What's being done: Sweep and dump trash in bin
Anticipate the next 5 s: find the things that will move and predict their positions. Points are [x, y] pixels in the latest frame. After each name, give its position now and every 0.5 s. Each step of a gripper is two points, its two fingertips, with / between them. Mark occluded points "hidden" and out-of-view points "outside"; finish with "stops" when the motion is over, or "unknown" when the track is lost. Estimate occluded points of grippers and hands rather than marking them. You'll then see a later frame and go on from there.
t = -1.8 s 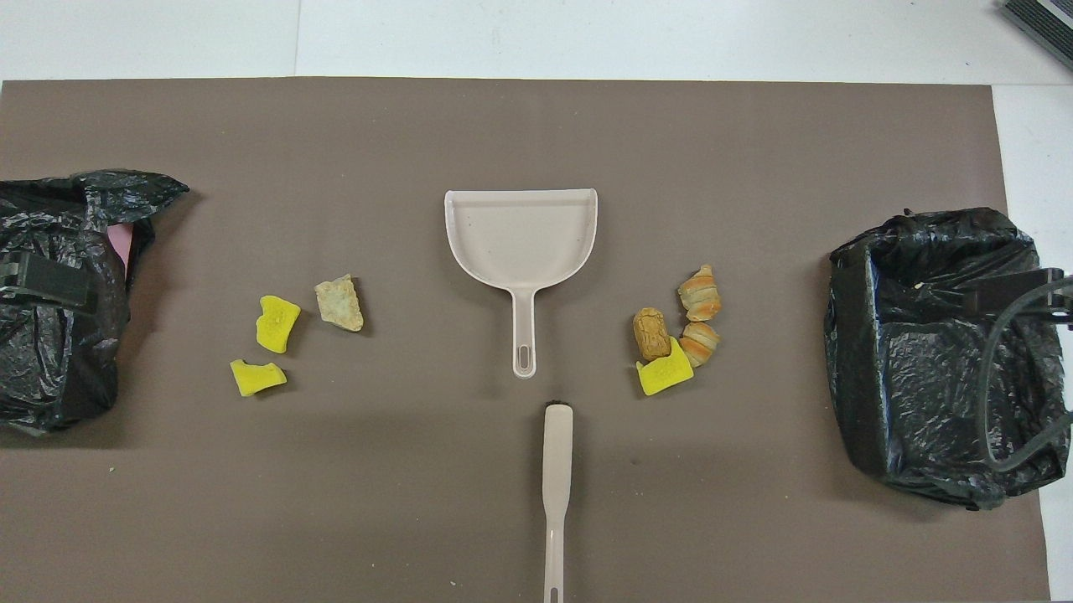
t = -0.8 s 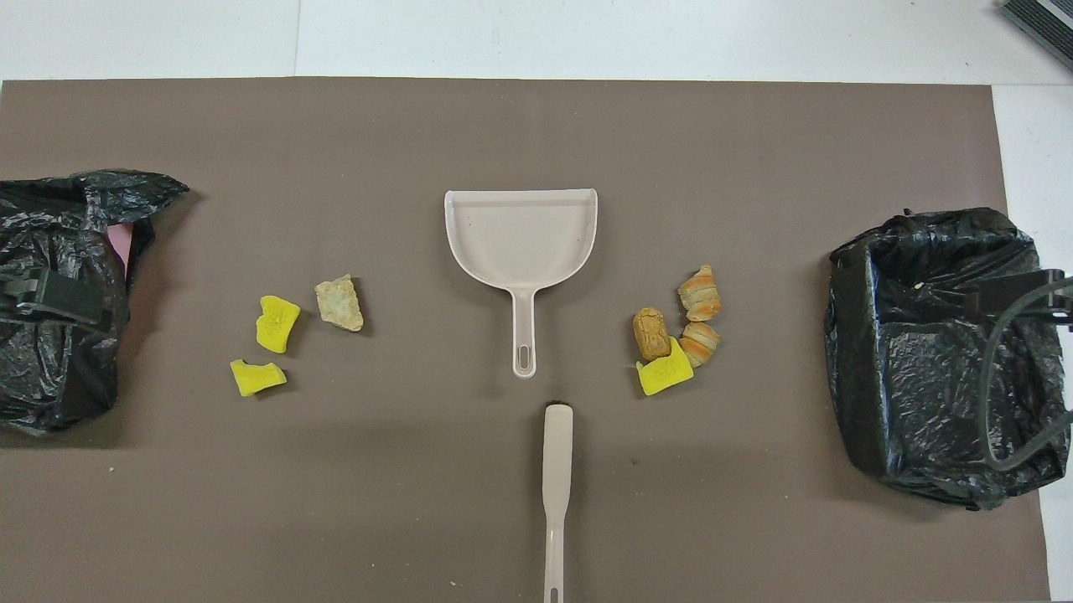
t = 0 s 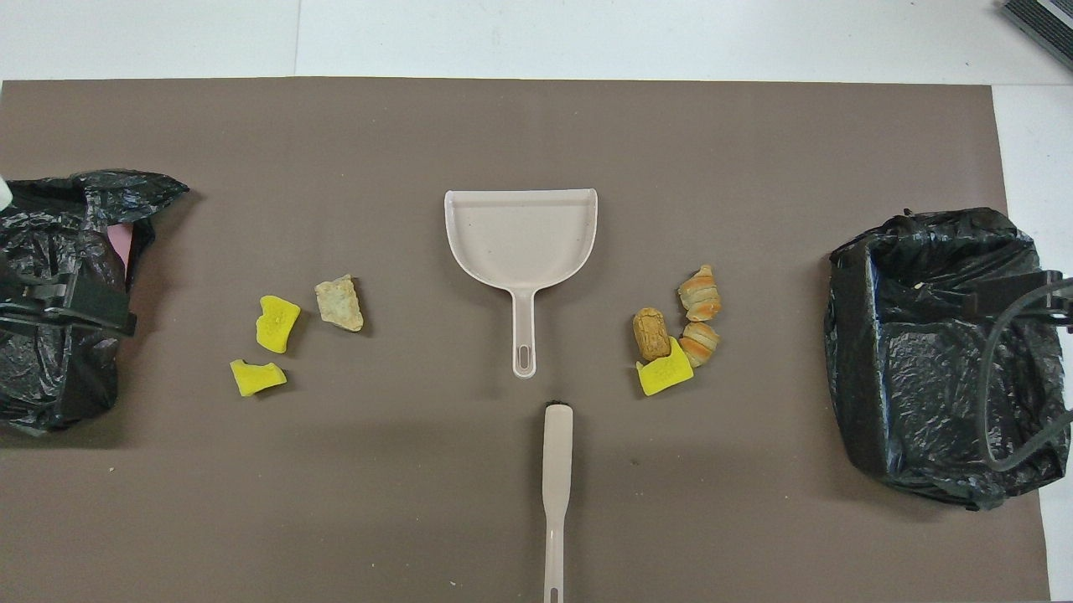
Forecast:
beige hand brush: [557, 501] [557, 501] [557, 501] [557, 501] [557, 501] [550, 500] [500, 487] [379, 429] [267, 390] [197, 375] [232, 384]
robot's left gripper: [146, 328]/[52, 324] [290, 386]/[212, 364] [411, 443]/[343, 415] [558, 528]/[491, 508] [591, 557]/[528, 537] [574, 549]/[546, 540] [506, 531]/[487, 530] [389, 457]/[369, 460] [272, 404]/[252, 410] [207, 409]/[187, 415] [255, 414]/[237, 420]
robot's right gripper: outside/[980, 307] outside/[980, 307] outside/[978, 314] outside/[979, 316] outside/[981, 319] outside/[983, 324] [1071, 335]/[971, 326] [898, 309]/[809, 304] [654, 303]/[583, 296] [575, 315]/[511, 311] [560, 324]/[508, 323]

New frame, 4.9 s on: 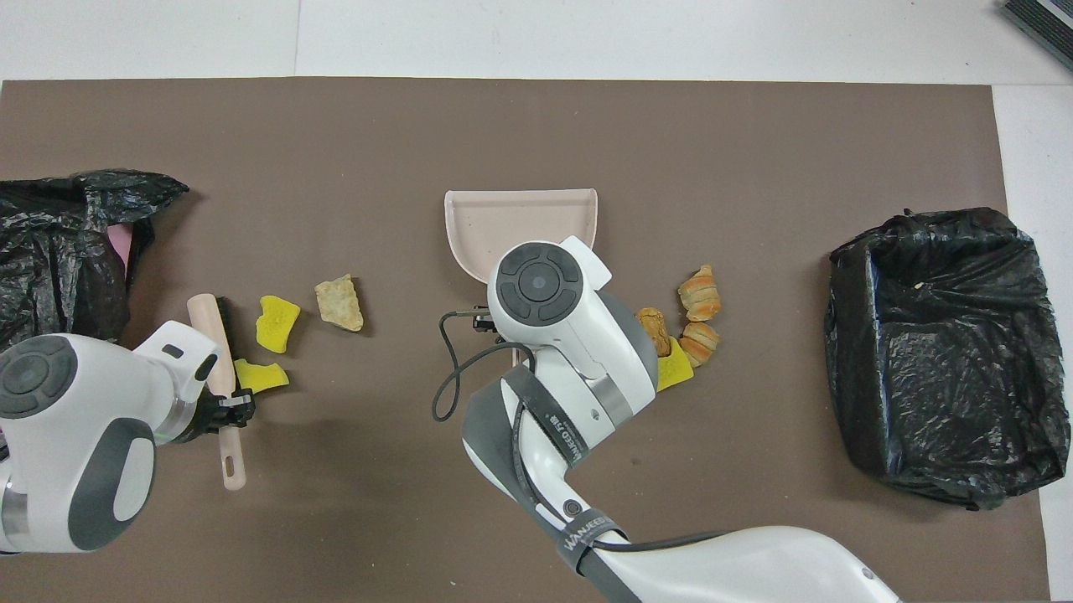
beige dustpan: [521, 261] [521, 261] [513, 267] [503, 310] [494, 348] [486, 355] [486, 355] [486, 355] [496, 347] [603, 325] [814, 296]
beige hand brush: [218, 390] [266, 370] [278, 361] [285, 358] [304, 366] [360, 379] [439, 400] [415, 382] [373, 366] [386, 399] [450, 457]
notched yellow sponge piece: [277, 323] [288, 310] [305, 301] [323, 298] [344, 305] [405, 321] [485, 357] [473, 352] [469, 338] [569, 316] [766, 290]
small yellow sponge piece: [260, 375] [301, 364] [315, 360] [321, 361] [341, 368] [389, 384] hidden hidden [451, 394] [547, 372] [741, 350]
pale striped croissant piece: [339, 303] [339, 303] [346, 301] [355, 302] [373, 304] [430, 308] [501, 325] [501, 325] [513, 319] [617, 298] [815, 267]
robot's left gripper: [237, 417]/[219, 423] [288, 396]/[270, 402] [296, 385]/[278, 387] [296, 388]/[278, 388] [310, 397]/[292, 396] [365, 411]/[348, 407] [444, 433]/[427, 429] [416, 404]/[398, 402] [379, 396]/[361, 396] [372, 425]/[353, 427] [456, 483]/[438, 485]
robot's right gripper: [563, 322]/[508, 320] [538, 328]/[516, 328] [564, 304]/[545, 314] [599, 333]/[591, 353] [588, 361]/[583, 382] [583, 376]/[575, 395] [584, 376]/[576, 396] [584, 376]/[576, 396] [585, 375]/[577, 395] [682, 337]/[671, 358] [935, 320]/[926, 345]

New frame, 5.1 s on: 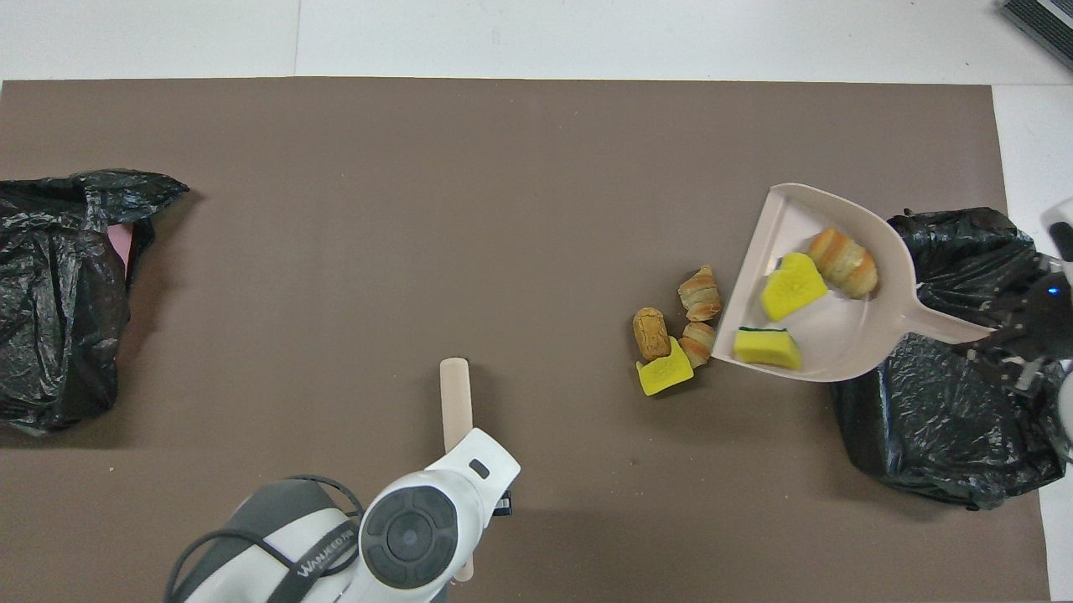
beige dustpan: [843, 291] [1007, 339] [1050, 390] [1042, 392] [1041, 380] [1055, 376] [1065, 390] [943, 358] [757, 308] [597, 257] [503, 235]
beige hand brush: [459, 466] [487, 494] stops
notched yellow sponge piece: [793, 286] [959, 346] [1029, 405] [1008, 405] [983, 397] [971, 395] stops
small yellow sponge piece: [768, 347] [949, 402] [1044, 458] [1039, 456] [1024, 442] [1016, 435] stops
pale striped croissant piece: [843, 263] [990, 304] [1024, 353] [988, 359] [954, 355] stops
robot's left gripper: [469, 494]/[450, 495] [501, 534]/[483, 536] [520, 502]/[458, 513] [468, 413]/[404, 419] [382, 332]/[317, 330] [320, 294]/[251, 285] [275, 279]/[204, 277] [221, 271]/[150, 276] stops
robot's right gripper: [971, 321]/[962, 346] outside outside outside outside outside outside outside [850, 386]/[823, 401] [607, 326]/[582, 330] [497, 300]/[475, 300]

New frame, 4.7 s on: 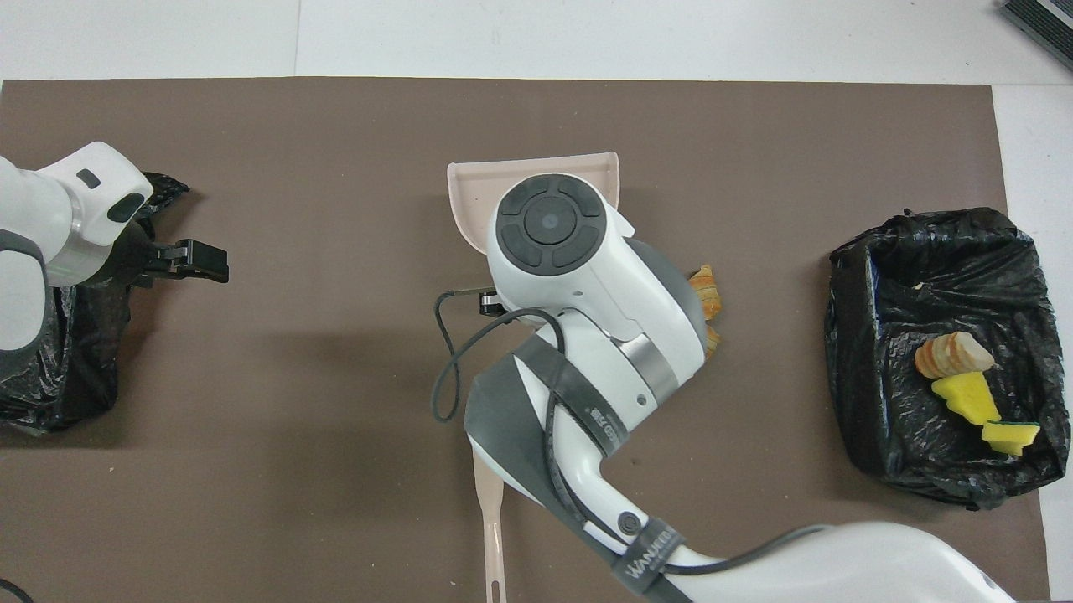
beige dustpan: [538, 236] [479, 235] [479, 240] [480, 241] [480, 241] [480, 241] [480, 241] [480, 241] [472, 227] [439, 197] [425, 233]
beige hand brush: [490, 499] [490, 499] [490, 499] [490, 499] [490, 499] [490, 499] [490, 499] [486, 499] [508, 485] [628, 427] [745, 382]
robot's left gripper: [221, 271]/[150, 276] [221, 271]/[150, 276] [221, 271]/[150, 277] [238, 268]/[165, 269] [339, 284]/[269, 277] [446, 286]/[381, 279] [505, 295]/[442, 293] [501, 302]/[459, 300] [483, 296]/[463, 295] [420, 260]/[400, 256] [367, 299]/[350, 287]
robot's right gripper: [550, 305]/[526, 306] [494, 299]/[472, 299] [509, 300]/[464, 300] [545, 354]/[473, 357] [547, 493]/[474, 501] [533, 536]/[467, 550] [533, 547]/[471, 562] [514, 552]/[490, 558] [525, 540]/[506, 544] [660, 489]/[639, 491] [794, 426]/[772, 427]

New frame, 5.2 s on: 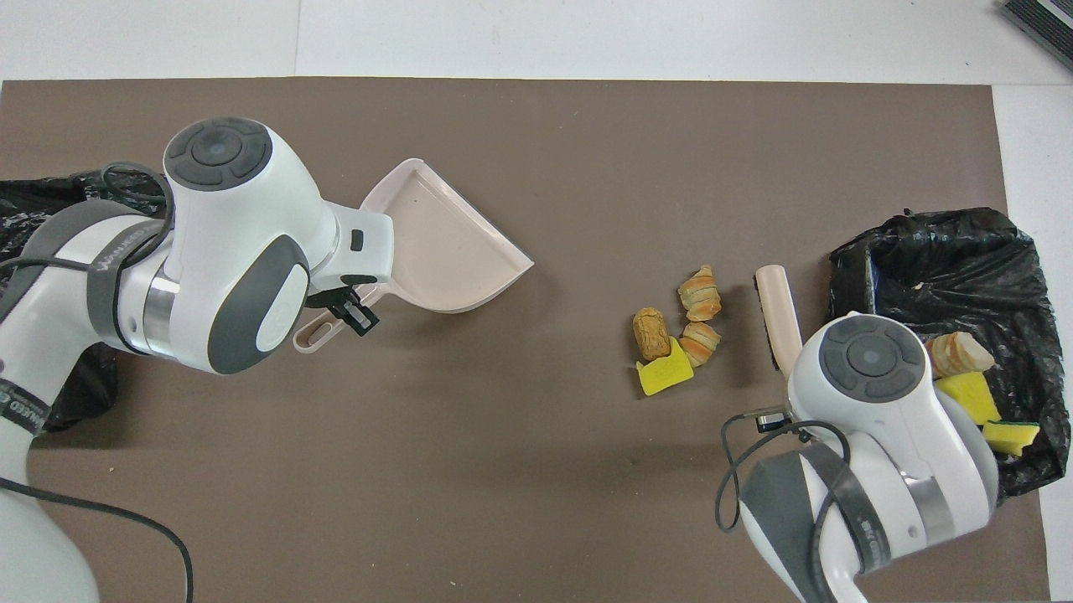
beige dustpan: [424, 260] [444, 309] [484, 371] [504, 398] [506, 397] [507, 393] [501, 387] [496, 379] [481, 354] [400, 295] [299, 271]
beige hand brush: [790, 367] [748, 376] [665, 395] [626, 394] [637, 383] [665, 351] [642, 354] [624, 393] [695, 366] [654, 438] [581, 469]
large yellow sponge piece: [666, 370] [654, 375] [619, 389] [581, 408] [552, 428] [547, 427] [547, 419] hidden [523, 382] [445, 335] [345, 320]
brown nugget: [650, 333] [639, 335] [599, 346] [544, 364] [499, 379] [488, 380] [483, 377] [475, 371] [456, 354] [380, 297] [282, 270]
striped croissant piece: [699, 295] [680, 296] [636, 292] [610, 283] [610, 283] [606, 285] [577, 311] [530, 344] [510, 327] [445, 274] [358, 258]
small striped croissant piece: [699, 343] [682, 345] [631, 350] [572, 353] [527, 358] [515, 356] [506, 353] [493, 350] [475, 330] [405, 273] [319, 247]
robot's left gripper: [359, 319]/[343, 304] [358, 363]/[348, 343] [410, 414]/[406, 392] [423, 427]/[419, 406] [427, 428]/[423, 406] [429, 430]/[423, 409] [428, 430]/[421, 410] [429, 430]/[421, 410] [403, 397]/[395, 378] [312, 325]/[307, 303] [187, 286]/[187, 261]
robot's right gripper: [822, 419]/[801, 421] [764, 437]/[746, 440] [693, 448]/[675, 450] [606, 464]/[590, 465] [639, 454]/[621, 457] [743, 368]/[725, 377] [681, 383]/[665, 393] [637, 454]/[620, 463] [736, 437]/[714, 440] [691, 520]/[669, 521] [581, 536]/[561, 535]

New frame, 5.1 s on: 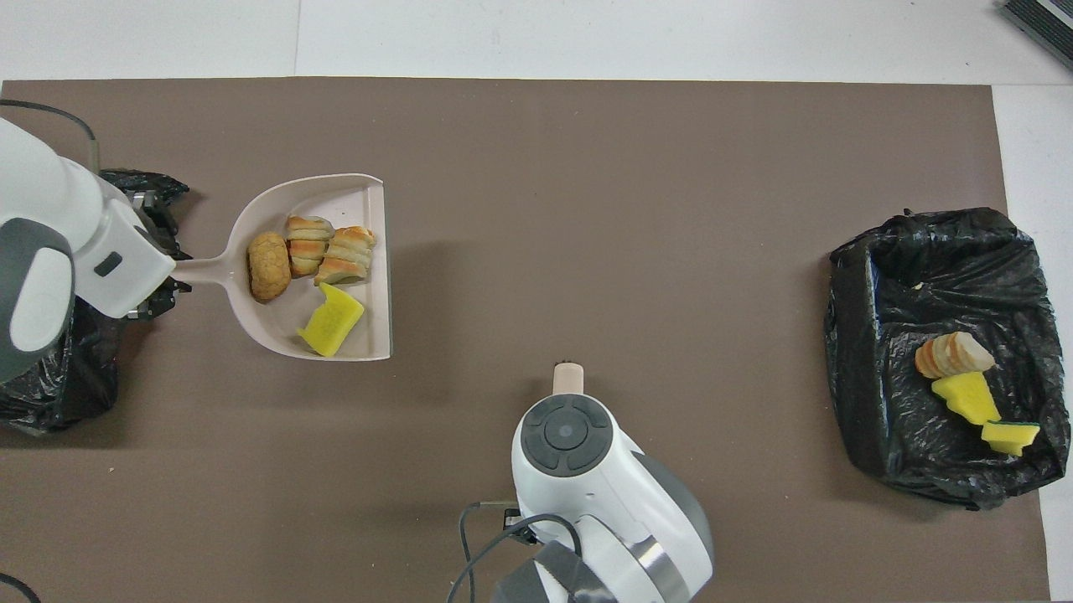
beige dustpan: [285, 268] [136, 287] [32, 300] [11, 301] [2, 301] hidden hidden [50, 293] [162, 287] [328, 290] [453, 295]
beige hand brush: [570, 472] [573, 497] stops
large yellow sponge piece: [330, 318] [181, 341] [39, 354] hidden hidden hidden hidden hidden hidden hidden hidden
brown nugget: [268, 266] [121, 281] hidden hidden hidden hidden [23, 353] stops
striped croissant piece: [345, 256] [204, 277] [62, 290] hidden hidden [43, 295] [55, 293] hidden hidden hidden [55, 293]
small striped croissant piece: [307, 245] [166, 260] [29, 268] hidden hidden hidden [27, 253] hidden hidden hidden [27, 253]
robot's left gripper: [170, 282]/[171, 258] [19, 290]/[23, 265] outside outside outside outside outside outside [24, 324]/[17, 297] [272, 368]/[253, 350] [469, 388]/[447, 380]
robot's right gripper: [574, 540]/[554, 539] [585, 560]/[566, 559] [585, 557]/[567, 557] [595, 549]/[544, 552] [612, 462]/[547, 461] [669, 365]/[599, 360] [783, 286]/[708, 276] [949, 253]/[864, 241] outside/[984, 273] outside/[1021, 315] outside/[995, 309]

